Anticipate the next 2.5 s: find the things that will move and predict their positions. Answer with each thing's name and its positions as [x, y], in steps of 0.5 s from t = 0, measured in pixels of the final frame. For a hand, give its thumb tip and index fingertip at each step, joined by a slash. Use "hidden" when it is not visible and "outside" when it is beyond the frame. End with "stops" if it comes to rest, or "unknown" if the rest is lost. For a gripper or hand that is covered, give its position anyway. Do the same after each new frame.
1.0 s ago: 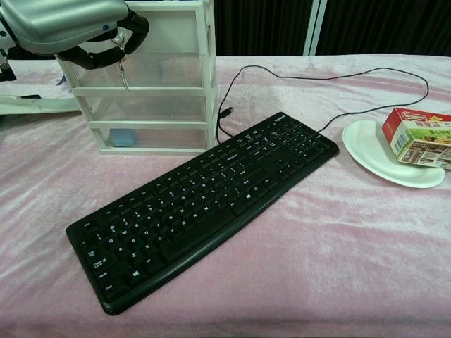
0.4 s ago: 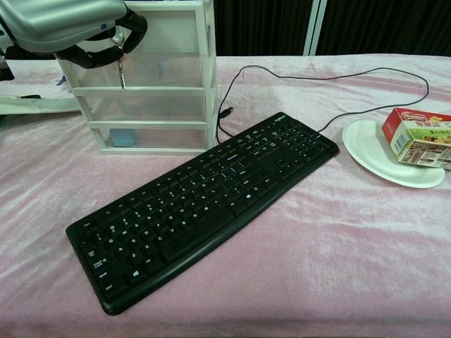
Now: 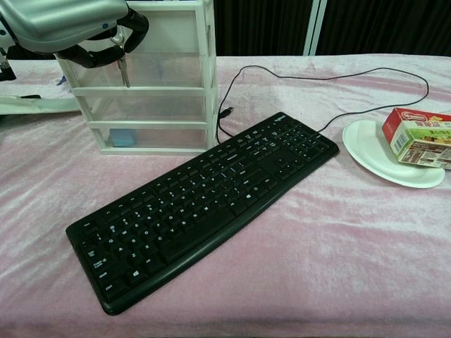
robot hand: [121, 51]/[128, 49] [122, 51]/[128, 49] [123, 49]/[129, 44] [116, 44]/[127, 31] [106, 47]/[120, 22] [65, 54]/[89, 4]

